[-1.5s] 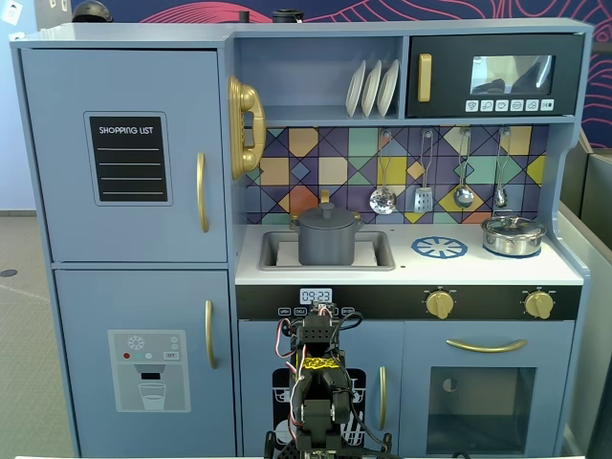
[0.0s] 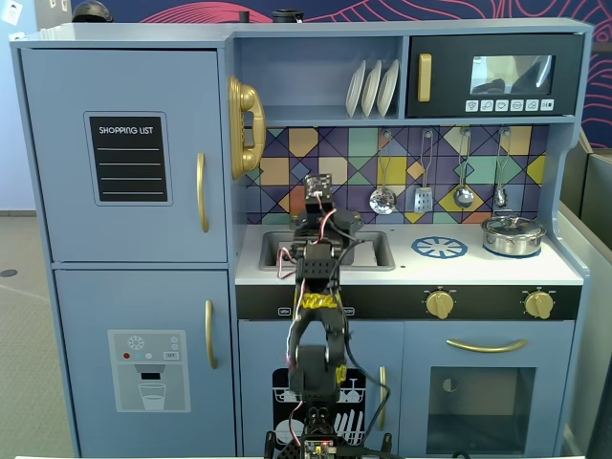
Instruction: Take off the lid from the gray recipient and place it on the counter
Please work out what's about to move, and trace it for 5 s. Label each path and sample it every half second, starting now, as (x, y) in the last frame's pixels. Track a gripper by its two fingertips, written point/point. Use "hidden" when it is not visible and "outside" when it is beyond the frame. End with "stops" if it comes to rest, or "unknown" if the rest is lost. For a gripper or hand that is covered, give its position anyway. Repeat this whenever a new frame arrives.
gray pot lid: (327, 216) (327, 216) (327, 216) (327, 213) (336, 206) (377, 224) (418, 241) (427, 249) (428, 254) (428, 259) (428, 260)
black robot gripper: (315, 216)/(326, 216) (318, 209)/(340, 209) (320, 209)/(340, 209) (321, 207)/(333, 207) (330, 199)/(342, 199) (372, 217)/(383, 216) (413, 235)/(424, 234) (422, 243)/(434, 241) (422, 248)/(435, 245) (423, 252)/(437, 250) (407, 240)/(424, 238)

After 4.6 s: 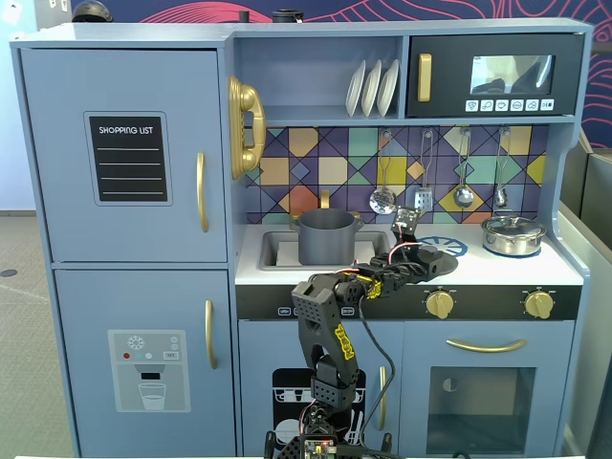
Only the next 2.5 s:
black robot gripper: (424, 253)/(437, 251) (403, 237)/(421, 234) (335, 274)/(344, 274) (319, 328)/(326, 328) (316, 339)/(322, 339) (316, 339)/(322, 339)

